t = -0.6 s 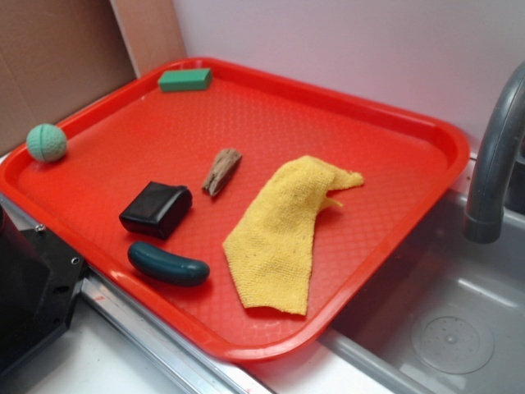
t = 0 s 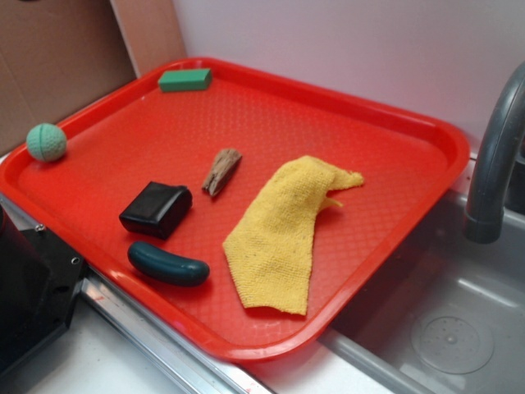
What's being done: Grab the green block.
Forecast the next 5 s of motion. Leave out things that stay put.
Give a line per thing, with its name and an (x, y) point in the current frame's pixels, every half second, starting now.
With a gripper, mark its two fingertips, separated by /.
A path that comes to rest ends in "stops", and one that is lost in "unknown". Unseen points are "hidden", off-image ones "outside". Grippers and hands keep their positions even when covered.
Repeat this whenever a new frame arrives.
black robot gripper: outside outside outside (132, 91)/(126, 60) (142, 89)/(137, 57) (160, 111)/(157, 79) (171, 112)/(169, 81) (181, 104)/(179, 75) (185, 101)/(183, 74) (185, 98)/(183, 75) (188, 94)/(185, 78)

